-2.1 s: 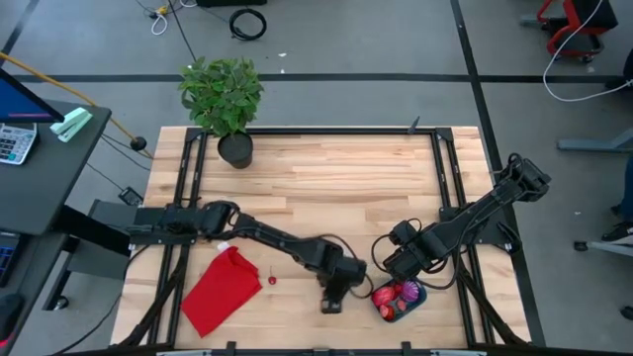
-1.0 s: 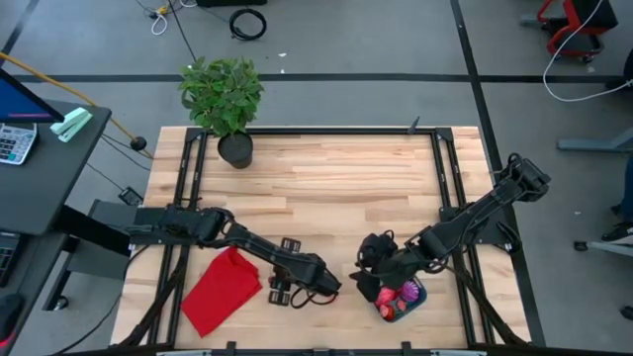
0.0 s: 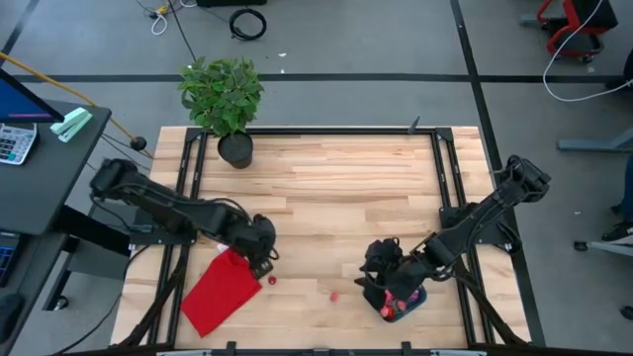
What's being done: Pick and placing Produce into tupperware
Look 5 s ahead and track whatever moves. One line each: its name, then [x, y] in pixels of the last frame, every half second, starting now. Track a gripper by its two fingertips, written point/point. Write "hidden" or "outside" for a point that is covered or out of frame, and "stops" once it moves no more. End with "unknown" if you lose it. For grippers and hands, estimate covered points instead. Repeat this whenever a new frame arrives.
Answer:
red cherry: [272, 280] hidden hidden hidden [326, 281] [351, 281] [392, 281] hidden hidden hidden hidden
robot's left gripper: [260, 252]/[265, 262] [261, 263]/[267, 271] [269, 264]/[275, 272] [272, 268]/[275, 271] [314, 276]/[314, 276] [358, 252]/[358, 252] [398, 285]/[398, 285] [415, 289]/[415, 289] [407, 310]/[406, 311] [404, 290]/[404, 292] [403, 296]/[402, 302]
robot's right gripper: [355, 283]/[360, 271] [349, 269]/[355, 258] [350, 268]/[356, 256] [350, 267]/[356, 256] [355, 260]/[363, 250] [412, 255]/[420, 246] [425, 252]/[434, 243] [404, 248]/[411, 242] stops

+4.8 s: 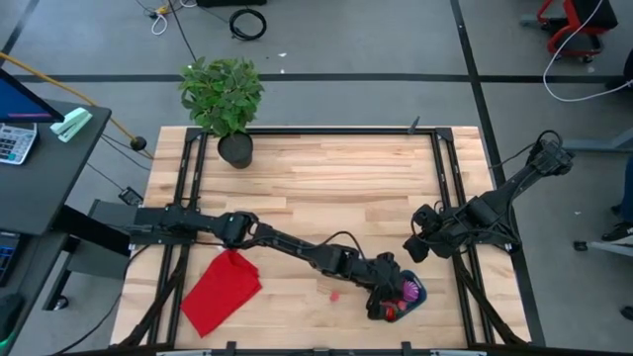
robot's left gripper: [404, 294]/[403, 298] [393, 286]/[393, 295] [343, 255]/[343, 261] [311, 204]/[312, 209] [281, 164]/[283, 168] [273, 158]/[275, 162] stops
robot's right gripper: [403, 247]/[411, 241] [397, 248]/[403, 243] [375, 270]/[378, 262] [343, 302]/[344, 288] [330, 305]/[332, 292] [334, 296]/[336, 284] [334, 293]/[337, 286] [340, 296]/[343, 289] [397, 302]/[401, 296] [404, 310]/[408, 304] [402, 306]/[410, 296]

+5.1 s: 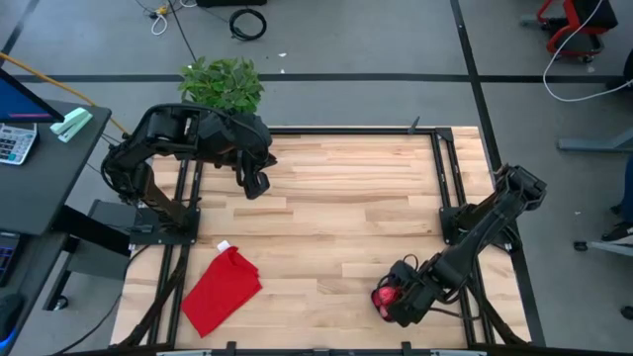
robot's left gripper: [274, 159]/[275, 162] [270, 159]/[271, 162] [217, 134]/[218, 136] [138, 120]/[138, 122] [134, 111]/[133, 115] [136, 115]/[136, 117] stops
robot's right gripper: [401, 306]/[409, 296] [387, 285]/[394, 277] [408, 223]/[409, 214] [439, 214]/[431, 201] [406, 233]/[398, 218] [417, 186]/[412, 174] [397, 203]/[393, 193] [415, 197]/[409, 186] [421, 190]/[417, 180] [423, 191]/[419, 181] [411, 202]/[405, 193]

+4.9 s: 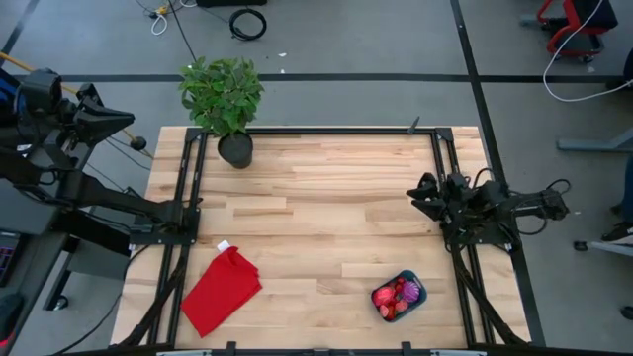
robot's left gripper: [139, 117]/[138, 120] [142, 119]/[142, 121] [212, 139]/[212, 141] [197, 155]/[197, 157] [196, 167]/[195, 169] [231, 180]/[230, 182] [241, 188]/[241, 190] [246, 193]/[246, 195] stops
robot's right gripper: [413, 200]/[408, 191] [405, 204]/[401, 194] [401, 207]/[398, 198] stops

